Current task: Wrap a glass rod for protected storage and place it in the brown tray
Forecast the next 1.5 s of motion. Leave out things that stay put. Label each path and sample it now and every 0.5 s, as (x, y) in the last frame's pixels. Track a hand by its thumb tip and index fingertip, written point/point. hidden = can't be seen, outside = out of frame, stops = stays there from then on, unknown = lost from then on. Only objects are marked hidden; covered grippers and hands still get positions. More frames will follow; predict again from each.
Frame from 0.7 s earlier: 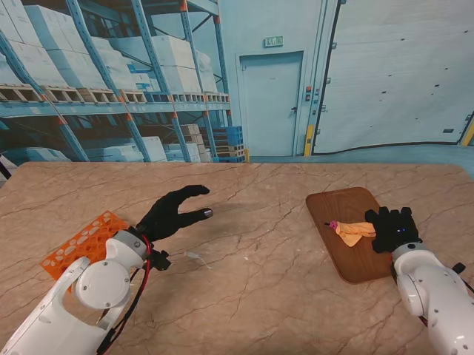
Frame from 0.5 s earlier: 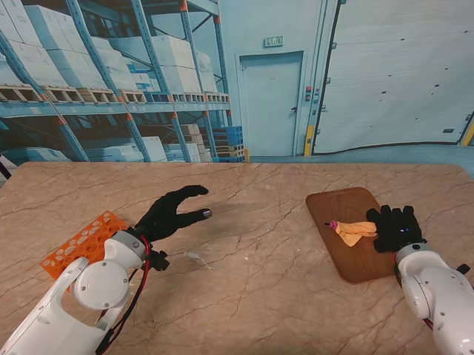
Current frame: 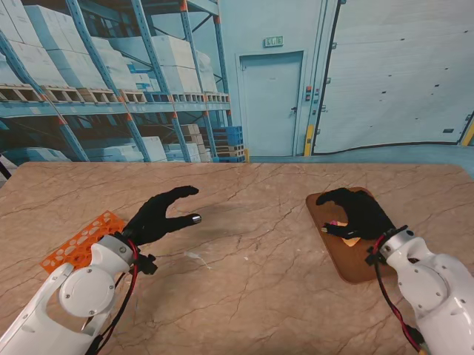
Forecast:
left hand: (200, 219)/(198, 191) (197, 229)/(200, 195) (194, 232)/(198, 195) (187, 234)/(194, 198)
right hand: (323, 229)/(317, 203) (276, 233)/(267, 195) (271, 241)/(263, 201) (276, 245)/(267, 201)

